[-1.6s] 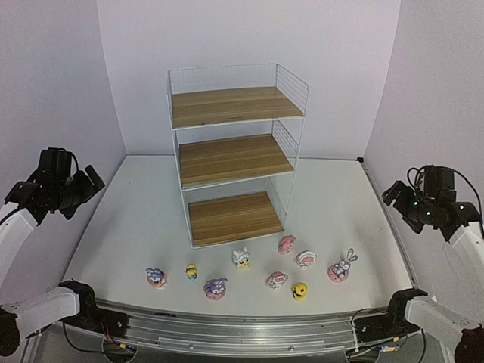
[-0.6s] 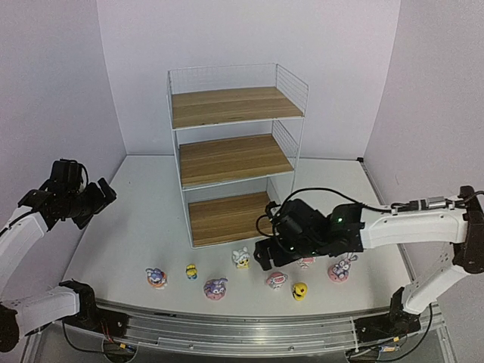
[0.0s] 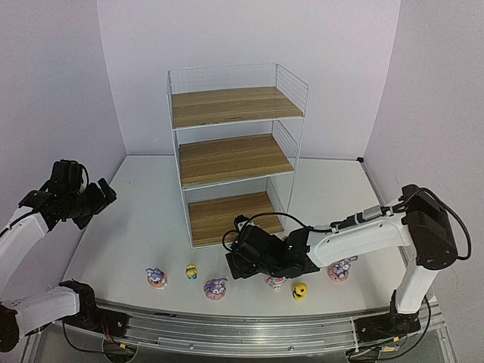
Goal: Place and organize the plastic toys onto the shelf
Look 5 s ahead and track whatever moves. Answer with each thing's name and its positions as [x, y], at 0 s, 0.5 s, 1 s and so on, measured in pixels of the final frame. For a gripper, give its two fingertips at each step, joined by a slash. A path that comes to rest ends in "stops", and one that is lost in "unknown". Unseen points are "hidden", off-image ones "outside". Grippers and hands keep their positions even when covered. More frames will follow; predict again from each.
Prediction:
robot's right gripper: [230, 261]/[257, 250] [230, 262]/[251, 254] [235, 259]/[249, 254] [247, 237]/[261, 234] [252, 222]/[266, 219] [253, 219]/[267, 216] [254, 219]/[267, 216] [255, 219]/[268, 216] [252, 219]/[271, 215] [251, 219]/[275, 214] [246, 219]/[275, 213]

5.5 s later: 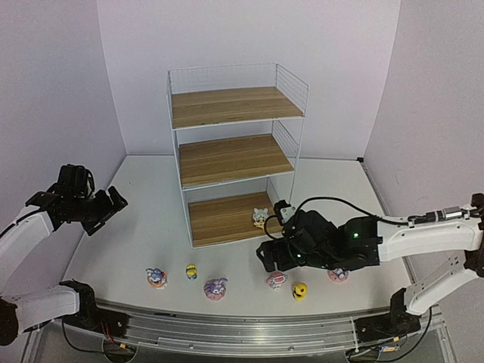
yellow and black toy: [299, 291] [299, 291] hidden hidden hidden [287, 279] [234, 275] [213, 270] [207, 269] [212, 264] [220, 234]
robot's left gripper: [104, 221]/[126, 203] [111, 225]/[131, 206] [112, 225]/[132, 207] [111, 224]/[132, 206] [111, 224]/[132, 206] [123, 210]/[138, 192] [189, 238]/[186, 231] [209, 260]/[191, 266] [210, 268]/[200, 272] [215, 266]/[206, 269] [217, 227]/[215, 233]
robot's right gripper: [258, 252]/[287, 244] [296, 282]/[320, 275] [291, 295]/[313, 286] [291, 292]/[306, 285] [294, 291]/[304, 286] [291, 280]/[300, 273] [237, 277]/[235, 264] [219, 271]/[213, 257] [213, 270]/[206, 256] [218, 274]/[204, 241] [230, 254]/[225, 210]

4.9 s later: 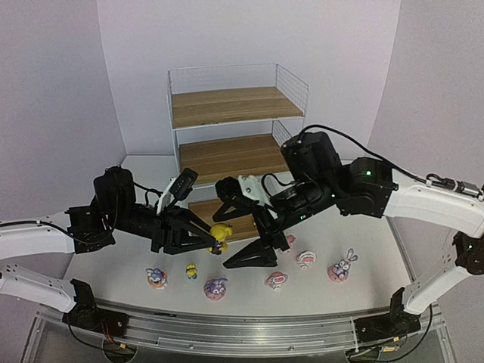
yellow and black toy: [220, 237] [220, 212] [222, 210] [233, 217] [240, 234] hidden hidden hidden hidden hidden hidden
robot's left gripper: [217, 236]/[214, 242] [217, 211]/[219, 217] [217, 209]/[220, 215] [212, 203]/[220, 216] [155, 213]/[183, 209] [131, 233]/[161, 223] [130, 233]/[159, 221] [128, 234]/[156, 221] stops
robot's right gripper: [225, 264]/[215, 220] [222, 199]/[242, 191] [215, 203]/[229, 202] [220, 204]/[226, 204] [239, 221]/[247, 221] [231, 230]/[239, 229] [230, 227]/[238, 225] [232, 222]/[240, 221] [231, 221]/[239, 220] [233, 222]/[241, 221] [230, 221]/[245, 220]

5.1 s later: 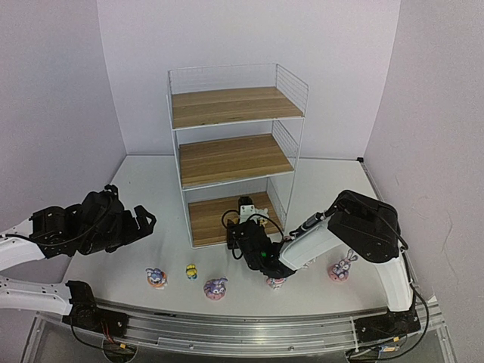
robot's left gripper: [127, 233]/[154, 220] [128, 234]/[155, 220] [130, 237]/[156, 224] [129, 239]/[156, 227] [128, 240]/[154, 227] [126, 241]/[152, 228] [127, 243]/[153, 231] [126, 243]/[152, 230] [128, 245]/[154, 233] [126, 245]/[152, 233] [124, 245]/[150, 232]
robot's right gripper: [230, 221]/[245, 220] [230, 220]/[252, 218] [212, 244]/[238, 236] [179, 267]/[202, 258] [181, 275]/[200, 267] [186, 273]/[200, 267] [188, 270]/[196, 267] [194, 259]/[202, 255] [215, 231]/[223, 229] [211, 235]/[219, 233] [206, 232]/[214, 229]

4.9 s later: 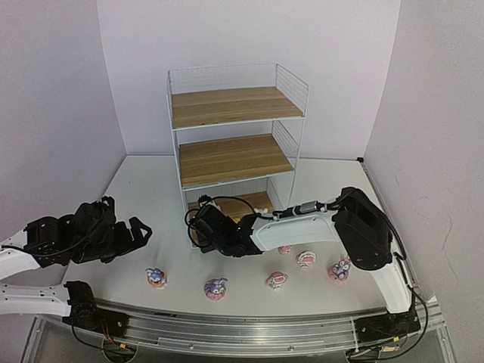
robot's left gripper: [124, 245]/[150, 232] [123, 247]/[150, 234] [124, 247]/[150, 234] [124, 247]/[150, 234] [124, 247]/[150, 234] [124, 246]/[150, 233] [124, 245]/[149, 232] [135, 244]/[161, 233] [142, 240]/[168, 232] stops
robot's right gripper: [206, 232]/[214, 229] [207, 230]/[214, 228] [206, 228]/[214, 226] [204, 230]/[217, 226] [202, 231]/[219, 226] [203, 234]/[226, 227] [229, 241]/[260, 234] [289, 243]/[319, 245] [291, 259]/[319, 257] [292, 259]/[317, 258] [295, 259]/[312, 258]

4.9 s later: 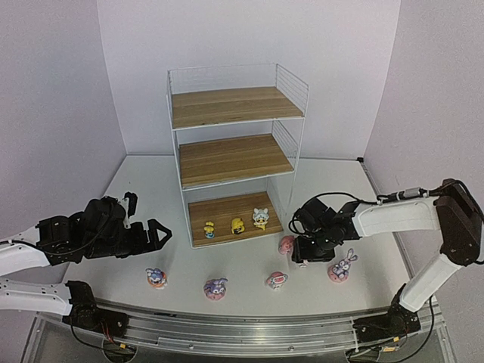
pink and white bonnet toy: [303, 258] [296, 259] [256, 258] [245, 254] [247, 247] [245, 238] [246, 223] [246, 222] [248, 217] [263, 187] [271, 169]
robot's left gripper: [144, 241]/[170, 234] [171, 239]/[189, 241] [220, 253]/[217, 267] [238, 258]/[236, 268] [242, 258]/[242, 262] [242, 245]/[244, 247] [243, 230]/[246, 233] [243, 229]/[246, 231] [243, 225]/[247, 227] [235, 217]/[250, 223] [179, 211]/[203, 208]
robot's right gripper: [294, 258]/[311, 257] [287, 258]/[302, 259] [243, 257]/[252, 255] [235, 257]/[243, 256] [234, 253]/[242, 252] [251, 218]/[266, 213] [241, 217]/[257, 217] [236, 216]/[248, 217] [238, 212]/[248, 214] [248, 199]/[260, 202] [261, 155]/[280, 158]

